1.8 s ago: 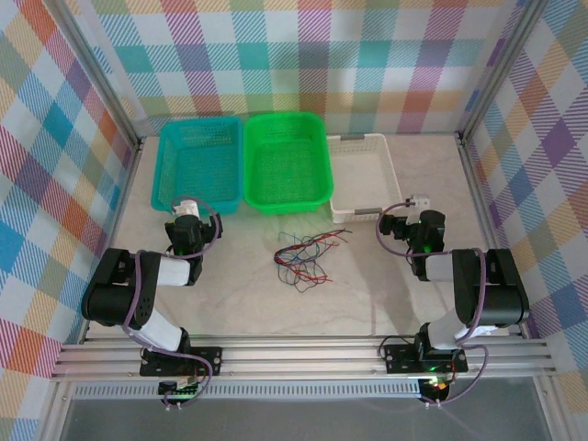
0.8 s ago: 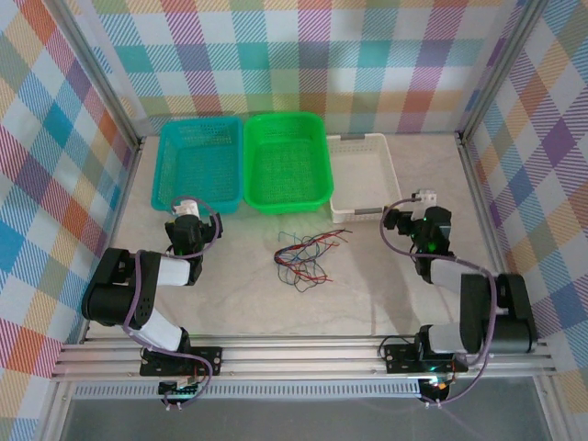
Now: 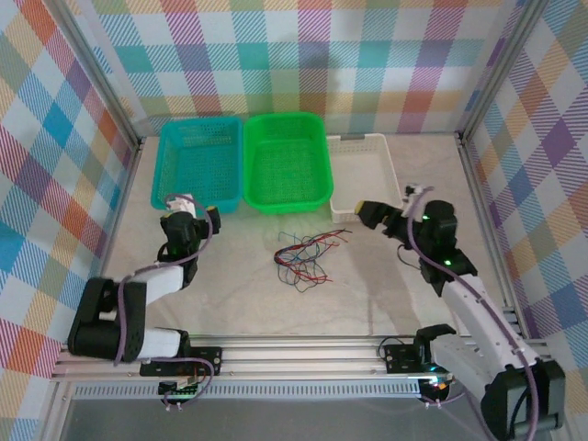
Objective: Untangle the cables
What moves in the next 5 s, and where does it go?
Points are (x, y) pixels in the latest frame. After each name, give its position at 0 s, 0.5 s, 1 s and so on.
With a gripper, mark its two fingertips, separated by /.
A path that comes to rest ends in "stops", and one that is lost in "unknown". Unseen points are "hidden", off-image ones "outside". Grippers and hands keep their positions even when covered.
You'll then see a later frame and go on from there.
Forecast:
black cable: (303, 252) (303, 252) (303, 252) (303, 252) (305, 251) (301, 251) (293, 249) (287, 243) (283, 240) (289, 244) (294, 246)
red cable: (306, 256) (306, 256) (306, 256) (306, 256) (307, 255) (303, 255) (294, 255) (288, 251) (284, 250) (290, 255) (294, 257)
blue cable: (300, 257) (300, 257) (300, 257) (300, 257) (300, 256) (297, 257) (290, 257) (282, 253) (277, 250) (284, 255) (290, 260)
black cable: (300, 266) (300, 266) (300, 266) (300, 266) (300, 265) (298, 263) (293, 261) (286, 257) (284, 256) (288, 259) (292, 261)
robot's left gripper: (177, 214)/(209, 209) (161, 198)/(192, 182) (161, 242)/(187, 219) (167, 247)/(192, 224) (173, 251)/(198, 228) (213, 266)/(235, 249) (243, 266)/(263, 254) (257, 264)/(270, 255) (269, 260)/(270, 260) (271, 265)/(271, 265) (283, 272)/(284, 272)
robot's right gripper: (359, 204)/(379, 210) (306, 241)/(334, 242) (289, 251)/(317, 255) (292, 239)/(311, 245) (299, 243)/(303, 244) (296, 245)/(298, 245) (284, 238)/(286, 239) (276, 229)/(278, 229) (275, 230)/(277, 231) (285, 232)/(287, 232) (288, 232)/(292, 232)

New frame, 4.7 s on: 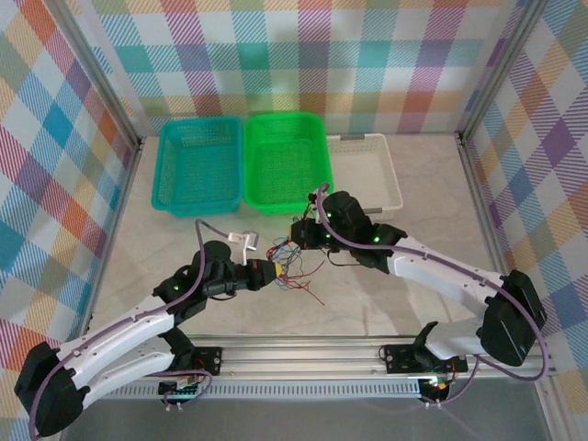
black cable: (293, 246) (297, 246) (304, 245) (305, 249) (303, 250) (303, 248) (304, 244) (300, 244) (298, 246) stops
red cable: (293, 257) (296, 257) (303, 256) (307, 257) (306, 258) (308, 257) (309, 256) (302, 253) (295, 252) (289, 251) (288, 250)
blue cable: (288, 258) (291, 260) (295, 256) (297, 258) (296, 259) (297, 258) (300, 257) (297, 253) (300, 251) (305, 250) (306, 252)
black cable: (290, 260) (294, 261) (298, 259) (297, 264) (297, 266) (299, 274) (302, 260) (298, 262) (312, 260) (330, 258) (333, 260)
robot's left gripper: (280, 269)/(280, 269) (283, 270)/(283, 270) (287, 262)/(287, 262) (291, 258)/(291, 258) (293, 257)/(293, 257) (294, 259)/(294, 259) (295, 259)/(295, 259) (288, 262)/(288, 262) (266, 256)/(266, 256) (254, 254)/(255, 254) (255, 256)/(256, 256)
robot's right gripper: (291, 230)/(293, 230) (285, 235)/(295, 234) (311, 237)/(329, 228) (310, 254)/(322, 248) (293, 258)/(305, 253) (297, 253)/(308, 249) (296, 248)/(305, 243) (306, 242)/(306, 242) (336, 249)/(337, 249) (364, 239)/(365, 239) (365, 245)/(366, 245)

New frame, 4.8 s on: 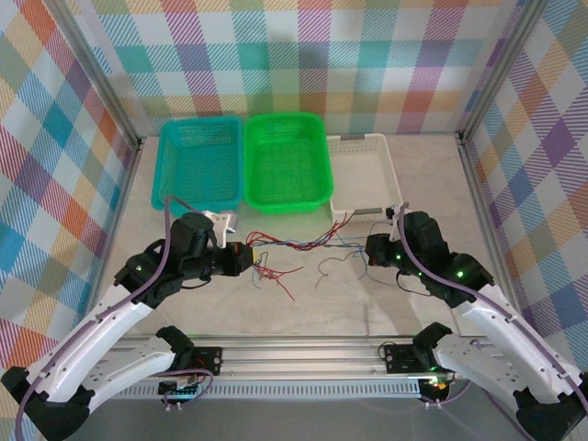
black cable: (294, 248) (297, 250) (301, 251) (304, 252) (305, 252) (306, 254) (307, 255) (305, 256) (300, 257) stops
red cable: (285, 251) (294, 250) (303, 248) (307, 247) (308, 248) (308, 249) (309, 251) (309, 252) (303, 251) (298, 254) (298, 256)
blue cable: (308, 250) (304, 255) (300, 260) (302, 258) (302, 257) (302, 262) (302, 268) (300, 273) (294, 278) (290, 281) (288, 277)
black cable: (341, 257) (322, 265) (302, 272) (303, 272) (305, 272) (306, 274) (306, 278) (304, 280) (300, 280) (295, 280) (293, 276)
robot's left gripper: (252, 253)/(253, 253) (270, 253)/(270, 253) (287, 247)/(287, 247) (294, 243)/(294, 243) (294, 243)/(294, 243) (295, 242)/(295, 242) (286, 242)/(295, 239) (274, 260)/(288, 257) (279, 252)/(293, 252) (279, 245)/(288, 249) (283, 242)/(289, 244)
robot's right gripper: (369, 240)/(370, 240) (340, 248)/(354, 247) (310, 258)/(323, 250) (300, 257)/(311, 249) (293, 265)/(304, 254) (299, 263)/(302, 260) (305, 260)/(306, 259) (306, 257)/(307, 257) (299, 259)/(299, 259) (294, 260)/(294, 260) (293, 260)/(293, 260)

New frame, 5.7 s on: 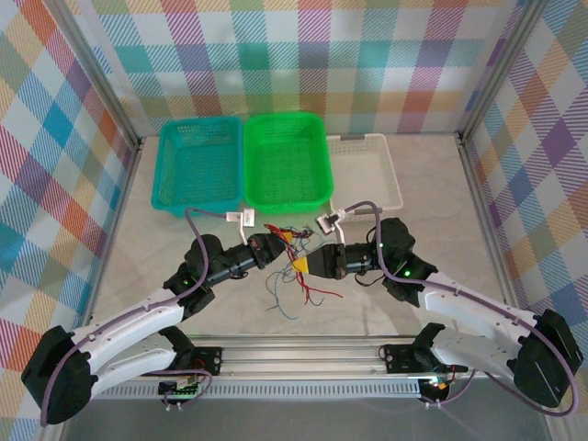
black cable: (300, 257) (300, 256) (300, 255) (299, 251) (299, 246) (299, 241) (300, 240) (302, 239) (303, 237) stops
red cable: (298, 258) (297, 258) (297, 257) (294, 252) (292, 247) (289, 242) (289, 243) (290, 244) (291, 242) stops
blue cable: (286, 272) (282, 283) (278, 293) (278, 289) (278, 285) (277, 281) (281, 281) (283, 280) (285, 277) (287, 275) (293, 274)
black cable: (290, 270) (287, 278) (283, 287) (283, 283) (283, 279) (283, 275) (281, 286) (280, 295) (283, 289) (287, 284) (291, 289)
robot's left gripper: (290, 235)/(290, 235) (282, 246)/(282, 246) (285, 262)/(286, 262) (294, 250)/(294, 250) (291, 256)/(291, 256) (289, 246)/(289, 246) (289, 248)/(289, 248) (280, 253)/(292, 247) (289, 256)/(299, 253) (294, 256)/(299, 255) (299, 257)/(299, 257)
robot's right gripper: (294, 266)/(294, 266) (310, 258)/(310, 258) (313, 239)/(321, 241) (326, 238)/(339, 237) (313, 250)/(327, 243) (290, 259)/(303, 252) (294, 255)/(296, 254) (301, 254)/(301, 254) stops

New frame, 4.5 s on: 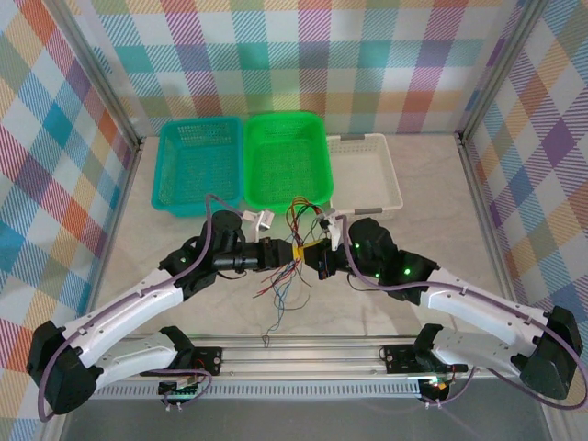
black cable: (304, 236) (304, 233) (350, 219) (341, 228) (327, 233) (323, 232) (324, 238) (333, 241) (363, 224) (393, 206) (388, 187)
red cable: (293, 240) (294, 239) (340, 218) (331, 228) (316, 235) (311, 236) (297, 244) (271, 253) (257, 252) (243, 251) (238, 249)
blue cable: (287, 275) (293, 274) (306, 242) (301, 252) (292, 262) (294, 264) (281, 261) (258, 257) (244, 256) (229, 256) (223, 254)
black cable: (287, 284) (291, 289) (316, 252) (305, 263) (292, 272) (292, 274) (281, 275) (260, 278) (249, 279) (238, 280) (233, 279)
robot's left gripper: (294, 256)/(299, 255) (299, 257)/(299, 257) (274, 250)/(274, 250) (269, 249)/(276, 246) (294, 259)/(306, 261) (306, 264)/(306, 264) (282, 248)/(283, 248) (238, 236)/(239, 236) (221, 239)/(222, 239) (207, 245)/(209, 245) (222, 244)/(223, 244)
robot's right gripper: (300, 250)/(300, 250) (301, 250)/(302, 249) (345, 229)/(345, 229) (335, 240)/(336, 240) (321, 244)/(321, 244) (315, 242)/(316, 242) (327, 248)/(327, 248) (371, 239)/(371, 239) (416, 232)/(417, 232) (456, 201)/(457, 201) (418, 178)/(418, 178)

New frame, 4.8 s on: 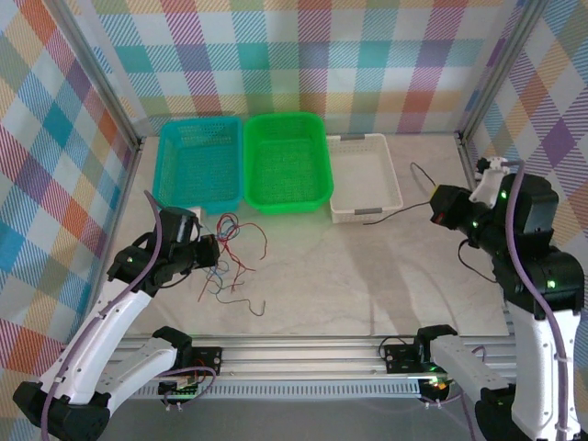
black cable: (411, 196) (353, 174) (305, 155) (293, 149) (283, 162) (293, 173) stops
red cable: (235, 250) (242, 248) (248, 246) (248, 246) (248, 246) (248, 246) (248, 246) (265, 246) (277, 244) (280, 239) (283, 238)
blue cable: (220, 255) (228, 252) (233, 250) (233, 250) (233, 250) (233, 250) (233, 250) (248, 251) (258, 253) stops
black cable: (231, 280) (236, 277) (240, 275) (240, 275) (240, 275) (240, 275) (240, 275) (255, 270) (265, 267) (266, 263) (262, 260)
robot's left gripper: (213, 248)/(214, 248) (225, 244)/(226, 244) (226, 247)/(227, 247) (226, 247)/(227, 247) (226, 247)/(227, 247) (226, 247)/(227, 247) (226, 248)/(227, 248) (236, 245)/(237, 245) (254, 246)/(255, 245) (254, 246)/(255, 246) (235, 247)/(236, 247)
robot's right gripper: (436, 188)/(436, 189) (378, 164)/(379, 164) (326, 127)/(327, 127) (304, 114)/(305, 114) (296, 143)/(297, 143) (303, 159)/(303, 159) (291, 158)/(309, 156) (296, 207)/(312, 201) (279, 249)/(289, 244) (285, 242)/(285, 242) (328, 232)/(329, 232)

